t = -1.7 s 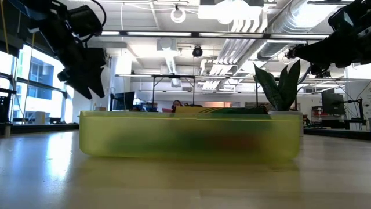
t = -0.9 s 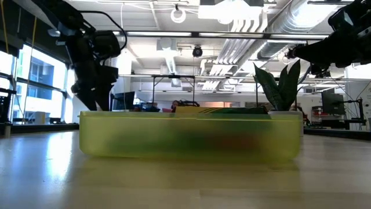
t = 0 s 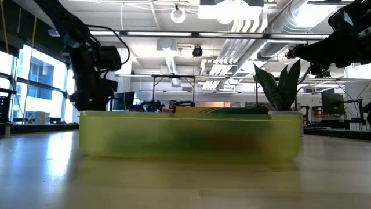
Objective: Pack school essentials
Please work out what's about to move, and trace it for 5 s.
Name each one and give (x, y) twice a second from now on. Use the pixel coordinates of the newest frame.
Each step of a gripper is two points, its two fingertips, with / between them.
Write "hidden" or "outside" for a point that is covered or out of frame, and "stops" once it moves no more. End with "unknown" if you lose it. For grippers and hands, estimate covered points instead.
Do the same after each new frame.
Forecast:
small teal and white box: hidden hidden hidden hidden hidden hidden (114, 102) (131, 78) (142, 93) (146, 116) (148, 135)
robot's left gripper: (90, 123)/(100, 124) (91, 126)/(102, 128) (91, 128)/(102, 131) (91, 129)/(103, 133) (90, 132)/(101, 135) (98, 130)/(105, 131) (118, 110)/(120, 105) (143, 79)/(138, 63) (160, 100)/(159, 89) (153, 108)/(152, 100) (154, 74)/(149, 58)

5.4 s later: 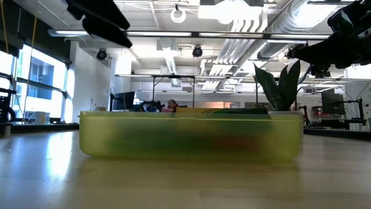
robot's left gripper: (132, 45)/(129, 29) (109, 84)/(109, 75) (104, 105)/(106, 93) (105, 124)/(104, 114) (102, 132)/(95, 119) (103, 140)/(98, 128) (105, 139)/(100, 124) (104, 140)/(98, 124) (103, 140)/(96, 123) (83, 143)/(59, 118) (80, 123)/(44, 81)
robot's right gripper: (293, 56)/(293, 56) (293, 56)/(293, 56) (293, 56)/(293, 56) (292, 57)/(292, 57) (287, 52)/(287, 52) (288, 35)/(288, 35) (290, 7)/(290, 7) (261, 31)/(261, 32) (244, 60)/(247, 65) (232, 94)/(236, 98) (224, 117)/(228, 119)

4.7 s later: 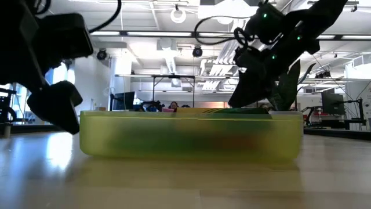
small teal and white box: (148, 135) (148, 135) (156, 135) (158, 135) (158, 135) (157, 135) (157, 136) (156, 136) (155, 136) (153, 136) (151, 136)
translucent yellow pencil case: (190, 136) (190, 136) (197, 136) (199, 136) (200, 136) (199, 132) (197, 127) (197, 120) (198, 114) (198, 111) (197, 109)
yellow and green crayon box: (223, 122) (223, 122) (230, 122) stops
robot's left gripper: (76, 133)/(39, 94) (83, 126)/(44, 80) (90, 145)/(34, 99) (103, 150)/(74, 125) (106, 150)/(81, 128) (105, 151)/(80, 130) (102, 154)/(79, 134) (103, 154)/(81, 136) (99, 137)/(81, 124) (99, 114)/(90, 111) (111, 116)/(111, 118)
robot's right gripper: (228, 104)/(232, 107) (220, 119)/(225, 123) (222, 120)/(226, 126) (224, 123)/(229, 130) (224, 128)/(231, 137) (223, 123)/(229, 133) (222, 109)/(226, 120) (225, 93)/(227, 105) (236, 94)/(235, 102) (239, 93)/(237, 99) (242, 90)/(239, 96)

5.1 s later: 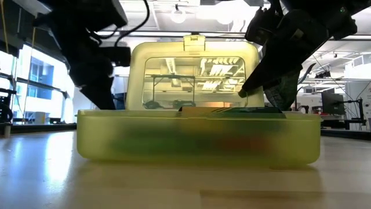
translucent yellow pencil case: (197, 109) (197, 109) (198, 109) (198, 109) (198, 109) (198, 111) (198, 111) (198, 111) (194, 104) (190, 98) (186, 105)
yellow and green crayon box: (231, 122) (231, 122) (231, 122) (231, 122) (231, 122) (231, 122) (231, 122) (231, 122) (226, 123) (221, 123) (215, 121)
robot's left gripper: (115, 117)/(115, 118) (134, 114)/(134, 114) (153, 95)/(153, 95) (151, 86)/(151, 86) (151, 86)/(151, 86) (151, 86)/(151, 86) (151, 86)/(151, 86) (151, 86)/(151, 86) (151, 85)/(151, 85) (152, 64)/(152, 64) (133, 75)/(133, 75)
robot's right gripper: (243, 90)/(239, 96) (243, 90)/(239, 96) (243, 90)/(239, 96) (244, 90)/(240, 96) (246, 70)/(241, 79) (261, 19)/(254, 36) (302, 2)/(282, 32) (308, 10)/(265, 52) (264, 102)/(238, 113) (209, 111)/(213, 112) (204, 110)/(211, 111)

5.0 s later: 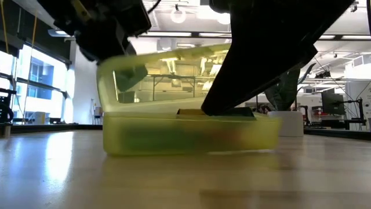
translucent yellow pencil case: (186, 105) (173, 125) (173, 125) (177, 126) (181, 127) stops
yellow and green crayon box: (215, 121) (197, 123) (197, 123) (202, 124) (207, 125) stops
robot's left gripper: (133, 75)/(133, 75) (134, 104)/(134, 104) (133, 105)/(133, 105) (126, 112)/(126, 111) (138, 114)/(138, 114) (132, 109)/(132, 109) (129, 46)/(129, 46) outside outside (75, 23)/(75, 23) (77, 40)/(77, 40)
robot's right gripper: (204, 110)/(211, 111) (215, 89)/(215, 100) (198, 70)/(206, 65) (207, 119)/(216, 115) (217, 112)/(228, 110) (218, 109)/(227, 105) (224, 54)/(229, 56) outside outside outside/(280, 9) outside/(303, 6)

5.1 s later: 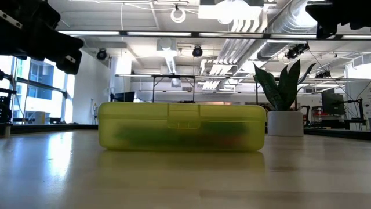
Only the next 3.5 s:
robot's left gripper: (80, 42)/(80, 42) (89, 49)/(89, 49) stops
robot's right gripper: outside/(306, 7) (323, 14)/(307, 26) (315, 31)/(301, 42) stops

